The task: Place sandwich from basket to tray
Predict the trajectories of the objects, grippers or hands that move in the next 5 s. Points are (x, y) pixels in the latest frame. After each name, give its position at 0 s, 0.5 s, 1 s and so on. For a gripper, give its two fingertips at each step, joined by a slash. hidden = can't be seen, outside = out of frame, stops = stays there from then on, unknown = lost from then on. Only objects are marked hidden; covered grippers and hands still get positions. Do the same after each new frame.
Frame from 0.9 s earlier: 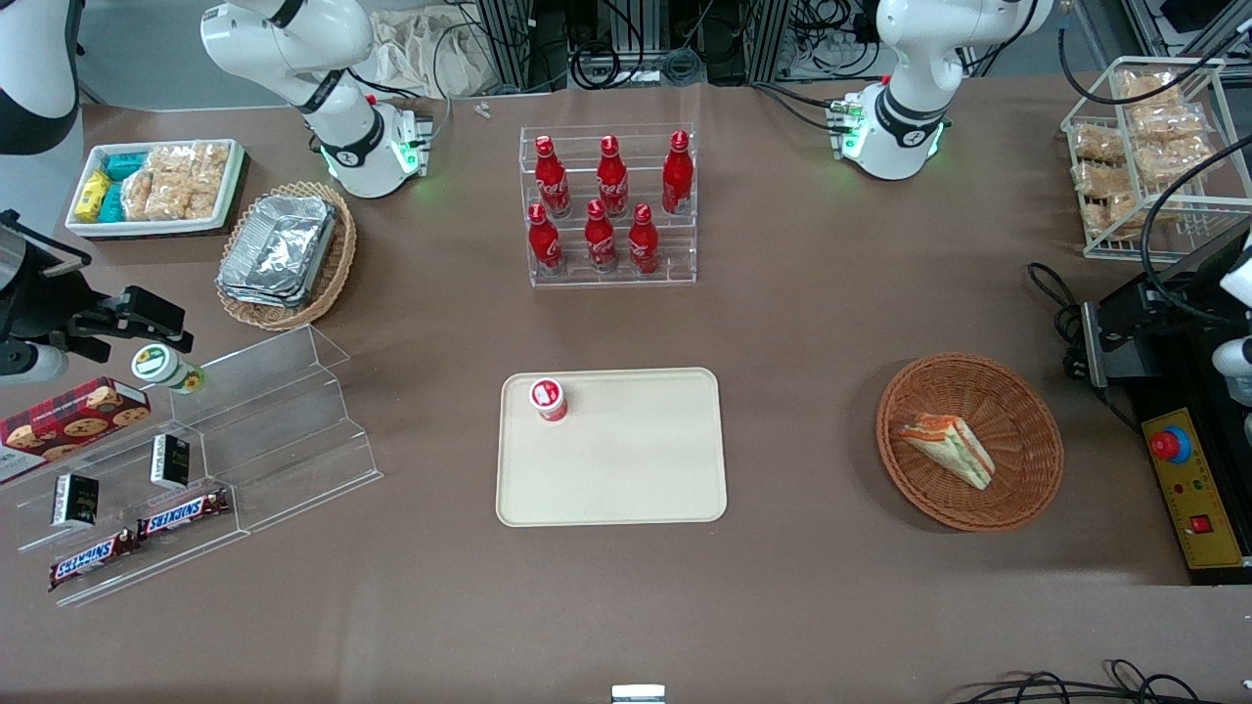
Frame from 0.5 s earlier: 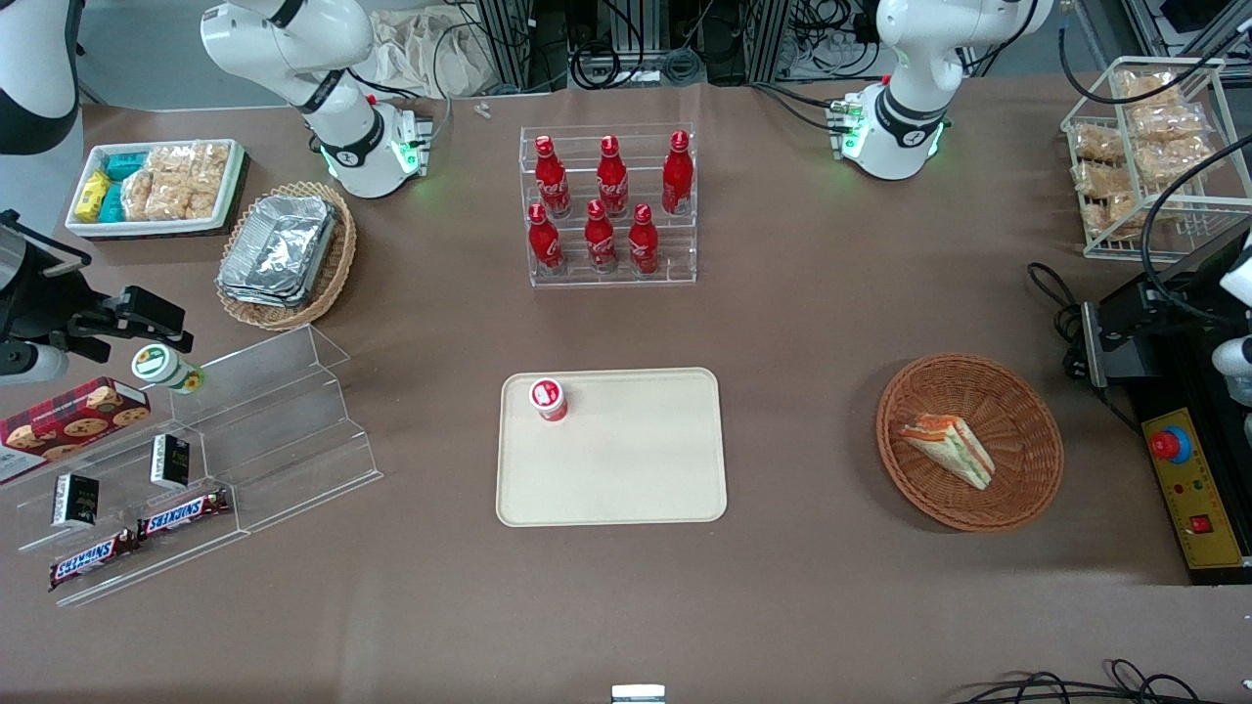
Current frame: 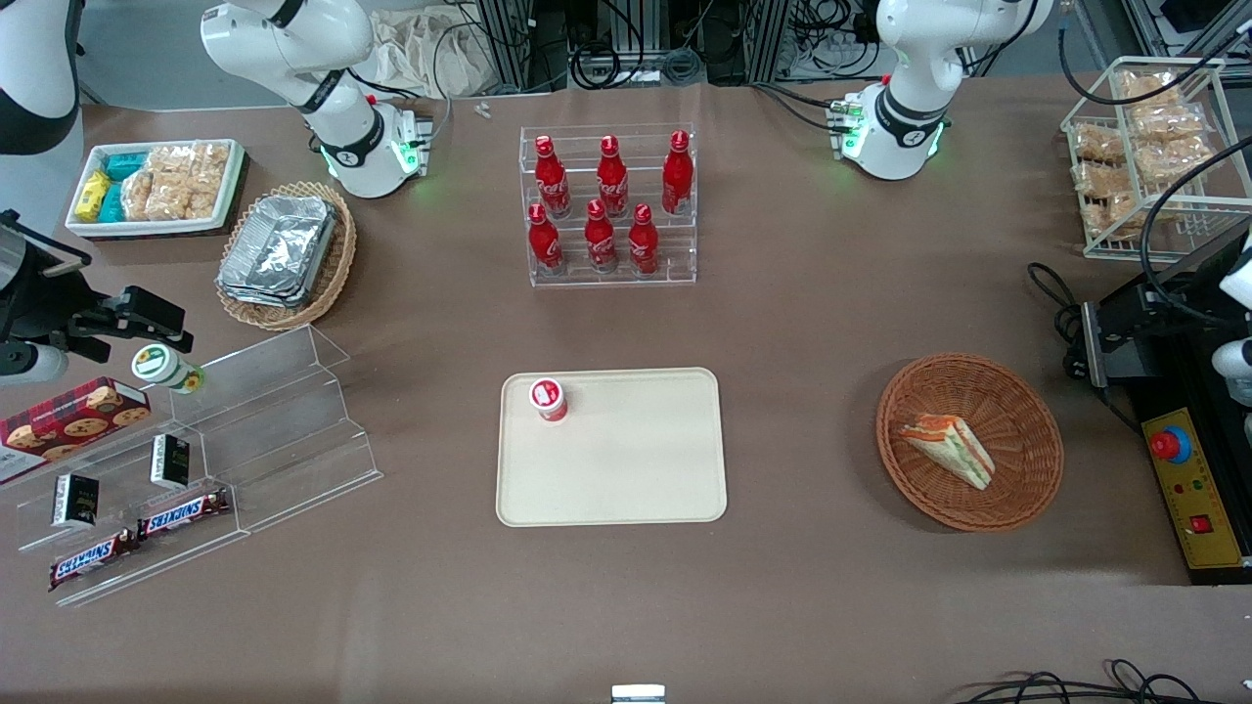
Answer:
wrapped triangular sandwich: (949, 448) (949, 448) (949, 448) (949, 448) (949, 448) (956, 440) (977, 419) (998, 398) (1009, 354) (937, 325) (792, 377)
gripper: (1100, 349)/(1190, 351) (1080, 350)/(1168, 353) (1033, 386)/(1111, 389) (1010, 407)/(1078, 398) (973, 444)/(1016, 411) (944, 463)/(976, 424) (948, 458)/(969, 432) (989, 429)/(998, 416) (1024, 345)/(1033, 338) (932, 317)/(943, 314) (773, 351)/(784, 351)

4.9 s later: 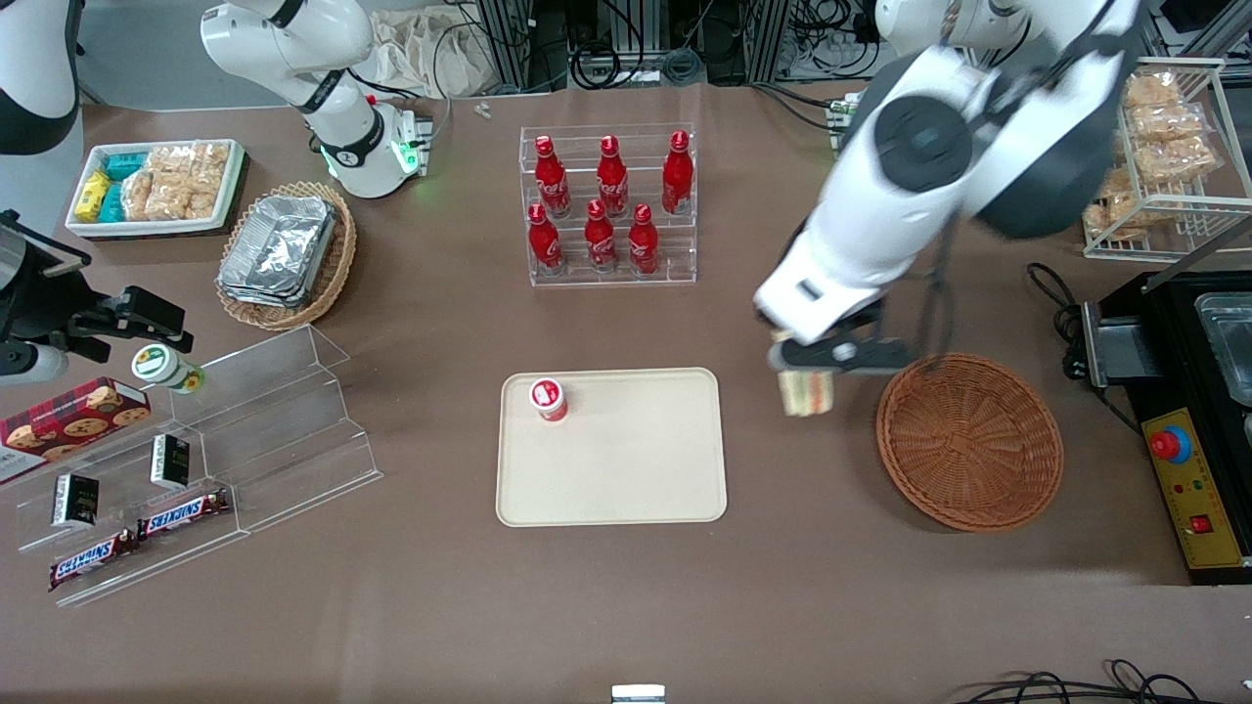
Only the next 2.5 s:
wrapped triangular sandwich: (804, 370) (714, 427) (692, 432) stops
gripper: (794, 339)/(805, 339) (699, 408)/(708, 409) (683, 422)/(691, 422) (675, 421)/(700, 423) (700, 390)/(760, 396) (848, 348)/(925, 354)

